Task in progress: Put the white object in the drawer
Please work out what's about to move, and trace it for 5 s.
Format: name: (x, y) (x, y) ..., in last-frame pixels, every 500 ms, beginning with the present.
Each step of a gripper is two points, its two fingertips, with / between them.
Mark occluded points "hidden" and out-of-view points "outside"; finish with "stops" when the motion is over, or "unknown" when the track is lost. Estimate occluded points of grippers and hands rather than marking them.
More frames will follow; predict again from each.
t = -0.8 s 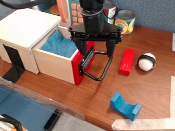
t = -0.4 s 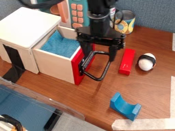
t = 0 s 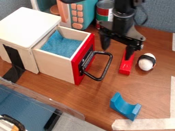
white sushi toy with black band: (147, 62) (147, 62) (147, 62) (147, 61) (147, 57) (147, 52) (125, 44) (97, 36) (76, 35) (66, 39) (63, 41)
black robot gripper: (104, 50)/(127, 60) (126, 54)/(147, 65) (132, 58)/(152, 69) (134, 59)/(153, 70) (136, 56)/(154, 65) (138, 53)/(155, 59) (116, 46)/(134, 51) (88, 38)/(107, 42) (67, 38)/(86, 39) (57, 44)/(75, 43) (55, 45)/(72, 44)

